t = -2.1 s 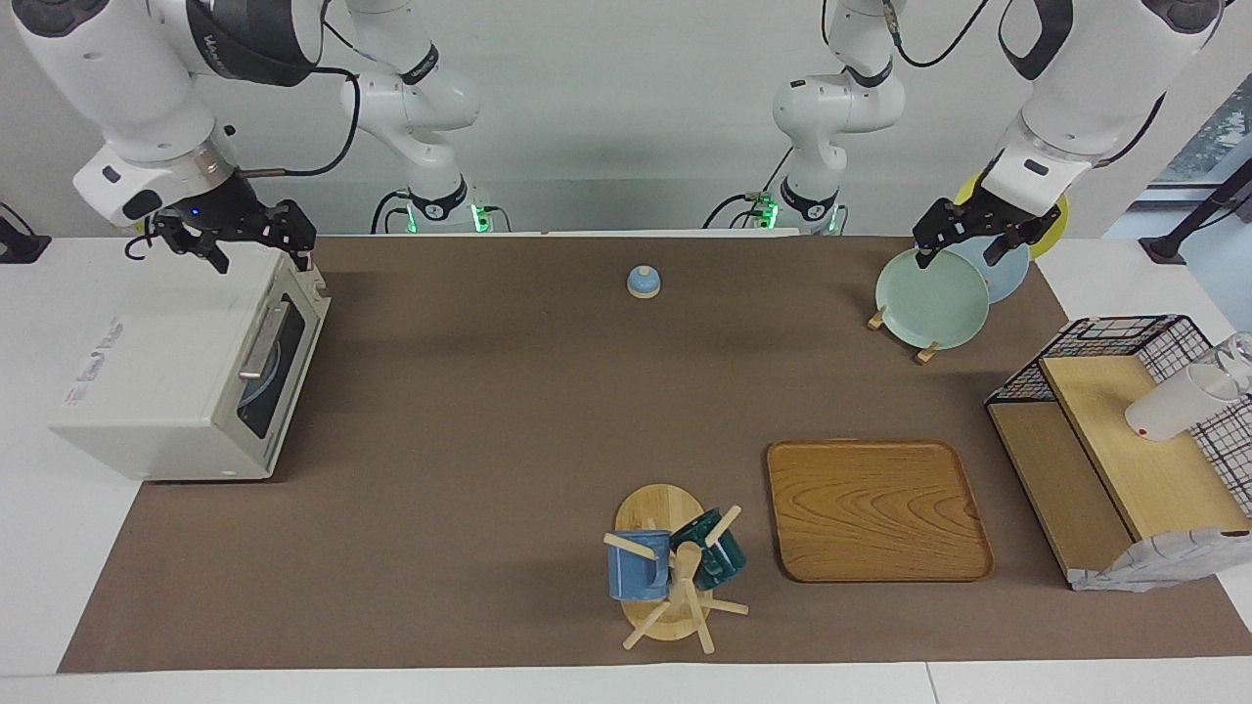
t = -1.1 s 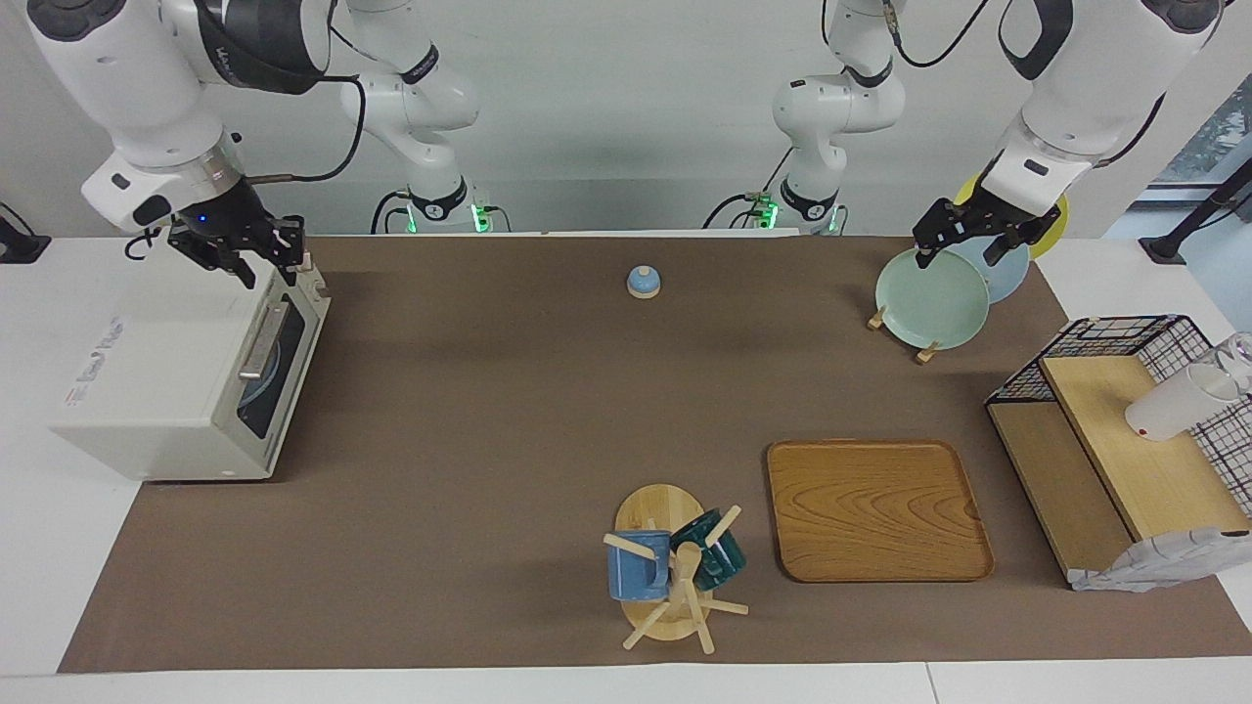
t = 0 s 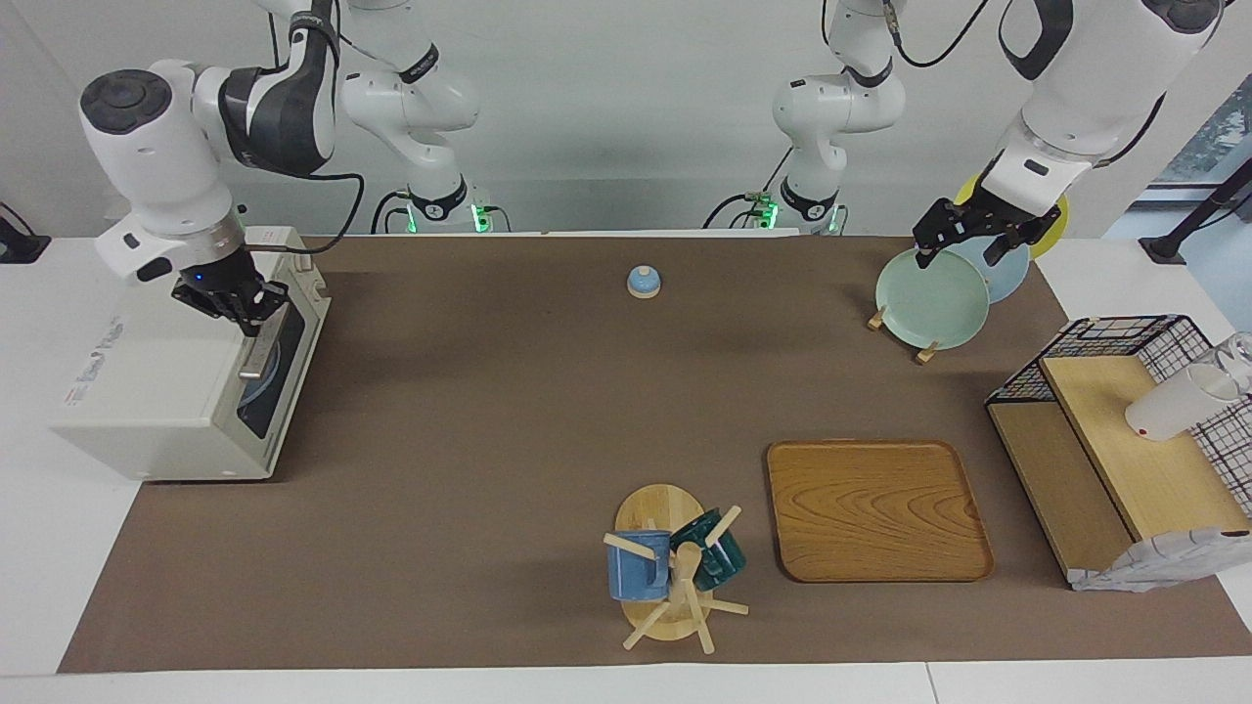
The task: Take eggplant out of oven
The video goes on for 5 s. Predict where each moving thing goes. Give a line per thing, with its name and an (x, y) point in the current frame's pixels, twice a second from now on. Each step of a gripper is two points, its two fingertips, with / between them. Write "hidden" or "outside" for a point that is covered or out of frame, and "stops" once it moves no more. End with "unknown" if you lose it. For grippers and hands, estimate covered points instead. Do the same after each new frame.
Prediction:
toaster oven door: (272, 366) (272, 366) (273, 366) (286, 369) (313, 381) (337, 394) stops
light blue plate: (235, 370) (235, 370) (235, 370) (237, 370) (248, 370) (264, 372) (274, 372) (280, 374) (282, 379) (335, 374) (461, 366)
dark purple eggplant: hidden hidden hidden hidden hidden (273, 374) (281, 376) (284, 377) (287, 380) (341, 373) (465, 368)
robot's left gripper: (926, 262)/(990, 258) (926, 262)/(990, 258) (926, 262)/(990, 258) (926, 262)/(990, 258) (926, 262)/(990, 258) (926, 262)/(990, 258) (925, 262)/(989, 258) (922, 261)/(986, 258) (922, 261)/(986, 258) (938, 266)/(962, 265) (947, 268)/(953, 268)
robot's right gripper: (252, 331)/(253, 331) (262, 337)/(263, 337) (269, 341)/(270, 341) (300, 347)/(300, 347) (364, 375)/(365, 375) (395, 412)/(396, 412) (377, 395)/(390, 395) (321, 374)/(355, 376) (333, 380)/(342, 380) (396, 366)/(398, 366) (532, 333)/(534, 333)

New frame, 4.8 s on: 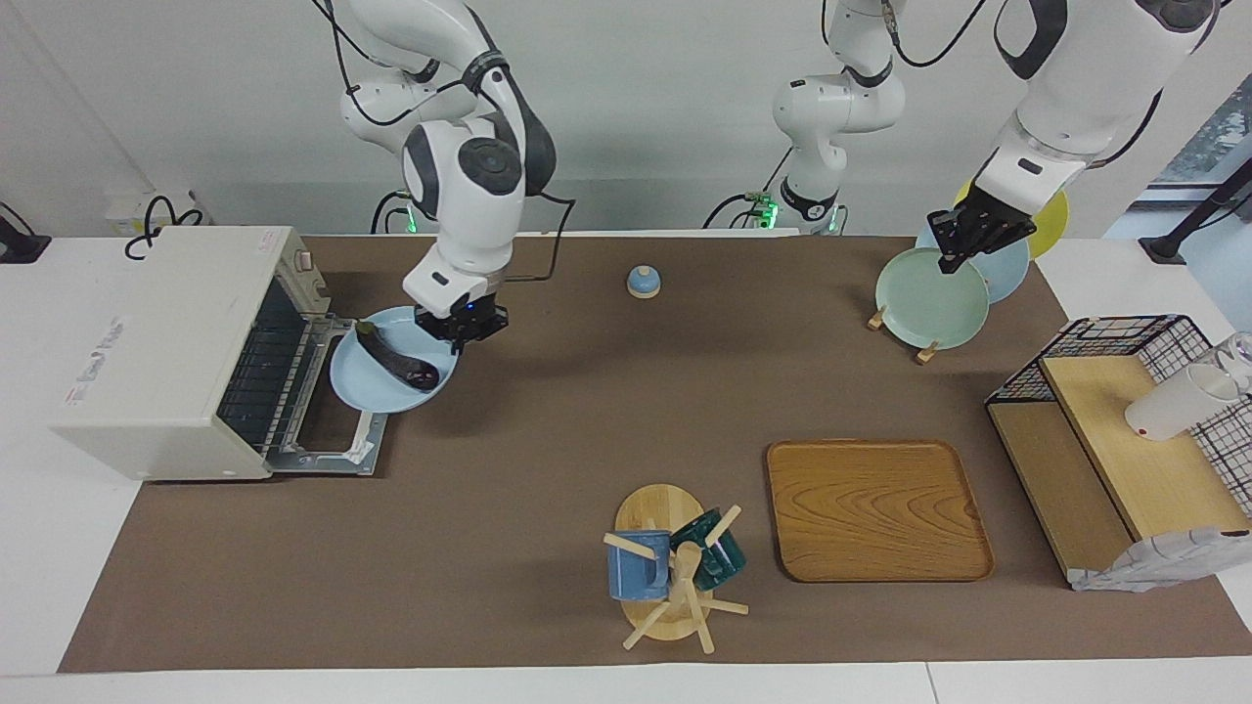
toaster oven door: (338, 397) (338, 397) (338, 397) (338, 397) (338, 397) (338, 397) (338, 397) (338, 396) (336, 393) (314, 381) (285, 368)
light blue plate: (393, 360) (531, 373) (622, 379) stops
dark purple eggplant: (399, 362) (532, 374) (614, 381) stops
robot's left gripper: (949, 267)/(949, 267) (936, 271)/(971, 270) (925, 267)/(990, 265) (922, 269)/(988, 268) (896, 278)/(959, 281) (721, 352)/(777, 348) (609, 413)/(658, 401) (611, 423)/(659, 409) (600, 414)/(648, 401) (608, 413)/(638, 405) (615, 411)/(637, 406)
robot's right gripper: (453, 352)/(455, 352) (609, 341)/(611, 341) (682, 368)/(683, 368) (672, 366)/(695, 367) (552, 363)/(578, 364) (451, 383)/(452, 383) (410, 400)/(411, 400) (399, 404)/(400, 404) (396, 403)/(396, 403) (355, 367)/(356, 367) (296, 341)/(297, 341)

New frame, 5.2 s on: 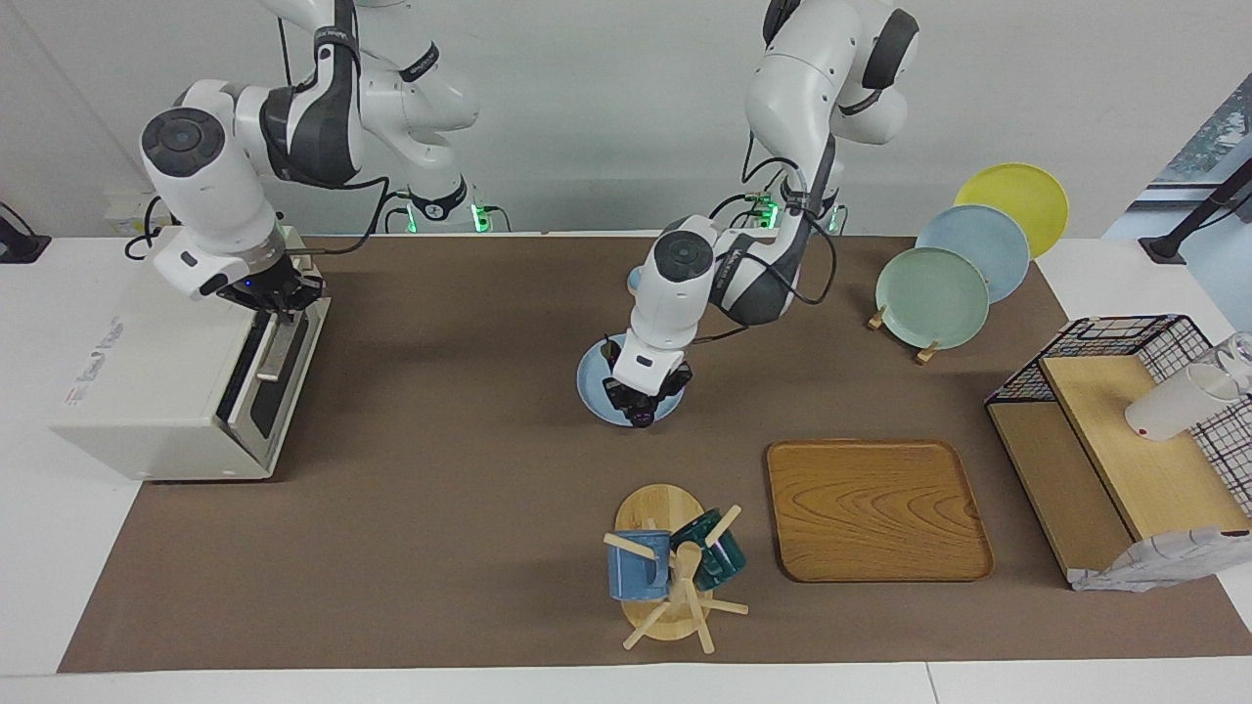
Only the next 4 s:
dark purple eggplant: (626, 387) (796, 417) (884, 463) (894, 483) (893, 489) stops
robot's left gripper: (628, 416)/(650, 411) (811, 451)/(836, 444) (890, 494)/(915, 491) (897, 513)/(923, 511) (894, 518)/(921, 518) (881, 508)/(934, 509) (928, 449)/(990, 446) (996, 297)/(1061, 290) (958, 244)/(1019, 237)
robot's right gripper: (288, 318)/(288, 318) (286, 272)/(315, 272) (265, 271)/(334, 269) (261, 279)/(331, 278) (260, 273)/(331, 271) (255, 272)/(326, 271) (244, 277)/(315, 277) stops

